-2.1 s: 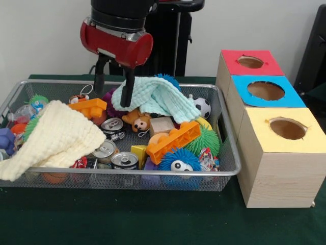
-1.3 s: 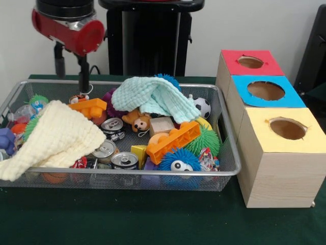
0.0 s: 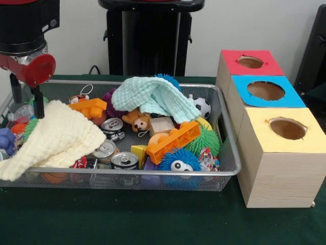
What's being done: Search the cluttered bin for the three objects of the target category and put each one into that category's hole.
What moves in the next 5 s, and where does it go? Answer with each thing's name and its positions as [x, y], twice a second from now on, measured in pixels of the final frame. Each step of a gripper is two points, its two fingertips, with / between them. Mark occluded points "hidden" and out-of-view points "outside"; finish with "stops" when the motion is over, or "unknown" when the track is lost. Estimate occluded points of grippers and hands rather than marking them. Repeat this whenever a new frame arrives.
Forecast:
gripper: [31, 113]/[15, 102] [21, 111]/[4, 100] [24, 112]/[7, 102] [34, 111]/[17, 102] [44, 106]/[28, 98] [42, 111]/[26, 103] [32, 118]/[15, 109] [32, 116]/[15, 108] [39, 111]/[21, 103] [43, 106]/[26, 98] [37, 101]/[20, 93]

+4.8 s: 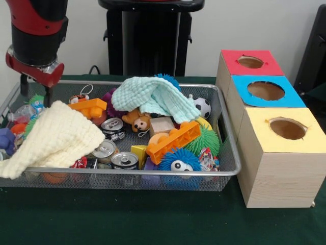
small clear plastic bottle: [26, 112] [26, 112] [25, 112] [25, 109] [28, 108] [32, 108] [32, 110] [34, 112] [35, 115] stops
orange toy brick: [84, 110] [84, 110] [84, 110] [85, 110] [85, 110] [87, 110] [89, 111] [91, 111] stops
gripper: [39, 103]/[22, 95] [32, 98]/[16, 90] [22, 107]/[6, 99] [22, 114]/[6, 106] [25, 111]/[10, 104] [30, 109]/[15, 102] [32, 115]/[17, 108] [39, 123]/[23, 117] [35, 122]/[35, 122] [41, 112]/[41, 112] [43, 85]/[43, 85]

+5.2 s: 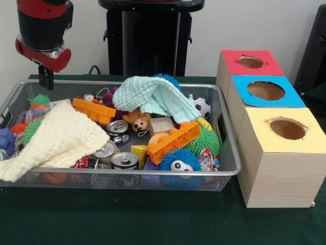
small clear plastic bottle: [37, 113] [37, 113] [37, 114] [37, 114] [35, 117] [33, 120] [33, 121] hidden hidden hidden hidden
gripper: [44, 88]/[42, 87] [55, 104]/[40, 97] [56, 110]/[41, 103] [52, 103]/[37, 96] [50, 109]/[36, 102] [49, 111]/[35, 103] [46, 110]/[33, 101] [40, 96]/[26, 87] [40, 99]/[26, 91] [56, 111]/[42, 103] [61, 125]/[47, 118]

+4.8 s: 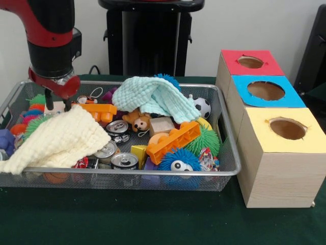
cream cloth: [61, 141] [60, 142] [60, 142] [60, 143] [58, 144] [58, 144] [58, 144] [59, 145] [59, 146] [60, 146] [65, 149]
green spiky ball: [44, 135] [44, 136] [43, 137] [42, 137] [36, 139] [35, 139] [35, 139] [37, 140] [40, 139] [44, 138] [45, 138]
gripper: [62, 118]/[48, 111] [59, 126]/[45, 119] [58, 127]/[44, 119] [56, 129]/[42, 122] [37, 130]/[37, 130] [36, 131]/[36, 131] [37, 127]/[37, 127] [37, 119]/[37, 119] [32, 114]/[32, 114] [34, 103]/[34, 103] [63, 109]/[63, 109]

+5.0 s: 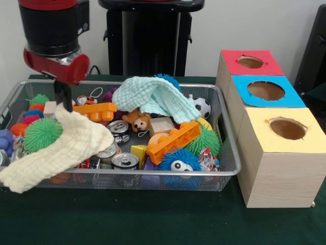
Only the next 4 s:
cream cloth: [65, 149] [79, 151] [127, 161] [140, 160] [134, 157] [128, 140] [126, 119] [126, 113] [126, 116]
gripper: [58, 109]/[58, 109] [116, 112]/[116, 112] [170, 93]/[170, 93] [168, 89]/[168, 89] [136, 84]/[136, 84] [123, 60]/[123, 60] [131, 48]/[131, 48] [140, 45]/[136, 44] [141, 61]/[125, 56]

